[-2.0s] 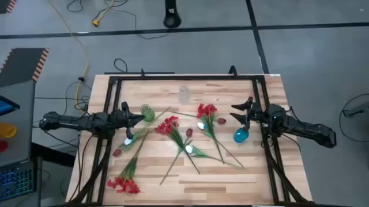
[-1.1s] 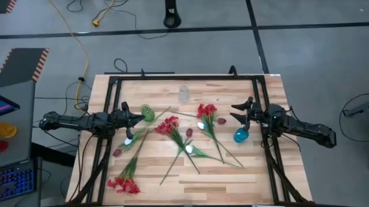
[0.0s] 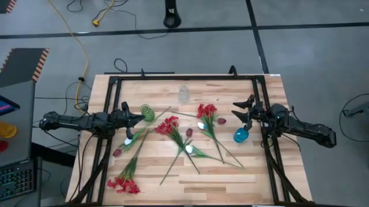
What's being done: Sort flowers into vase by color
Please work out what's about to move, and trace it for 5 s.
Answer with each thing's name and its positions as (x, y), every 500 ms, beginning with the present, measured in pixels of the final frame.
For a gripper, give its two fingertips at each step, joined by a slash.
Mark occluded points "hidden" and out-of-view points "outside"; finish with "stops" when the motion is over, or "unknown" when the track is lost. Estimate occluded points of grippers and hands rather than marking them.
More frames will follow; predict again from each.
red flower bunch: (210, 124) (210, 124) (210, 124) (210, 124) (210, 124) (210, 124) (210, 124) (210, 125) (210, 125) (208, 119) (201, 95)
robot's right gripper: (232, 110)/(233, 103) (234, 108)/(235, 101) (230, 102)/(231, 96) (218, 107)/(222, 103) (208, 122)/(213, 118) (208, 127)/(215, 123) (210, 131)/(216, 127) (211, 131)/(214, 129) (212, 130)/(213, 130) (211, 126)/(212, 125) (202, 104)/(203, 103)

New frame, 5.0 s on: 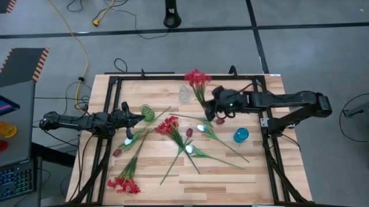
red flower bunch: (201, 95) (192, 69) (186, 59) (183, 63) (183, 62) (180, 70) (175, 74) stops
robot's left gripper: (145, 117)/(145, 117) (145, 117)/(145, 117) (145, 117)/(145, 117) (145, 117)/(145, 117) (145, 117)/(145, 117) (145, 117)/(145, 117) (145, 116)/(145, 116) (142, 112)/(143, 116) (141, 117)/(141, 121) (142, 125)/(144, 129) (142, 126)/(144, 130)
robot's right gripper: (202, 104)/(203, 103) (189, 76)/(189, 76) (185, 68)/(185, 67) (182, 71)/(183, 71) (182, 71)/(183, 70) (182, 74)/(185, 70) (181, 76)/(187, 69) (190, 76)/(196, 68) (201, 84)/(206, 75) (200, 92)/(205, 83) (200, 95)/(205, 85)

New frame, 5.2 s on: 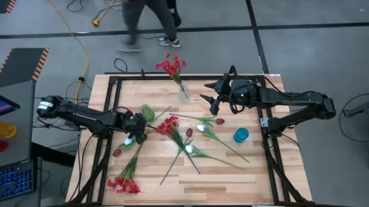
white tulip: (144, 128) (144, 128) (144, 129) (146, 131) (150, 132) (156, 130) (160, 130) (162, 130) (162, 132) (164, 132) (175, 126)
robot's left gripper: (142, 127)/(144, 130) (142, 129)/(144, 132) (143, 131)/(143, 131) (142, 135)/(142, 135) (151, 136)/(151, 137) (155, 135)/(155, 136) (160, 135)/(160, 135) (160, 135)/(161, 135) (160, 135)/(160, 135) (164, 133)/(165, 136) (165, 125)/(166, 130)
robot's right gripper: (200, 95)/(205, 85) (200, 95)/(205, 85) (200, 95)/(205, 85) (199, 105)/(202, 95) (190, 122)/(191, 110) (170, 135)/(169, 124) (160, 137)/(159, 128) (165, 133)/(163, 126) (164, 130)/(163, 129) (165, 129)/(165, 128) (177, 126)/(177, 126)

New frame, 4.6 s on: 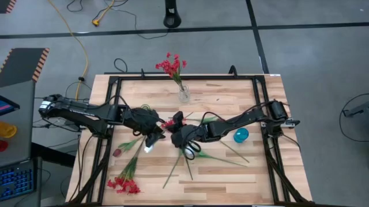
white tulip: (165, 132) (177, 124) (196, 114) (223, 103) (232, 108) (234, 113) (236, 115) stops
robot's left gripper: (165, 132)/(166, 136) (164, 122)/(164, 127) (154, 113)/(154, 119) (162, 119)/(162, 124) (169, 123)/(169, 128) stops
robot's right gripper: (166, 128)/(166, 128) (180, 125)/(180, 125) (201, 114)/(201, 113) (225, 107)/(226, 106) (232, 113)/(233, 112) (235, 117)/(235, 116) (235, 116)/(236, 116) (235, 117)/(236, 116) (234, 119)/(235, 118) (233, 122)/(236, 117) (234, 127)/(237, 120)

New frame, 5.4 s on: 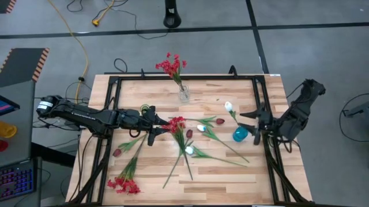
white tulip: (218, 139) (218, 139) (218, 139) (218, 139) (218, 139) (218, 139) (218, 139) (219, 139) (219, 139) (218, 143) (227, 134)
robot's right gripper: (238, 123)/(240, 114) (236, 130)/(237, 120) (223, 146)/(225, 135) (213, 154)/(215, 145) (211, 152)/(215, 144) (213, 144)/(217, 139) (213, 139)/(217, 135) (216, 138)/(219, 134) (217, 137)/(218, 137) (216, 142)/(216, 142) (222, 139)/(222, 139)

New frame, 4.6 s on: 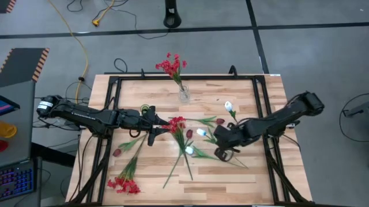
white tulip: (234, 117) (234, 117) (234, 117) (234, 117) (234, 117) (234, 117) (234, 117) (234, 117) (237, 114) (240, 112) (240, 111)
white tulip: (217, 144) (230, 132) (242, 119) (245, 116) (246, 114) (246, 114) (244, 118) (240, 120) (236, 123) (232, 126) (232, 126)
robot's right gripper: (216, 144)/(216, 144) (225, 136)/(225, 136) (243, 121)/(243, 121) (247, 116)/(247, 116) (246, 115)/(246, 115) (247, 114)/(247, 114) (244, 117)/(245, 117) (240, 121)/(241, 121) (238, 125)/(238, 125) stops

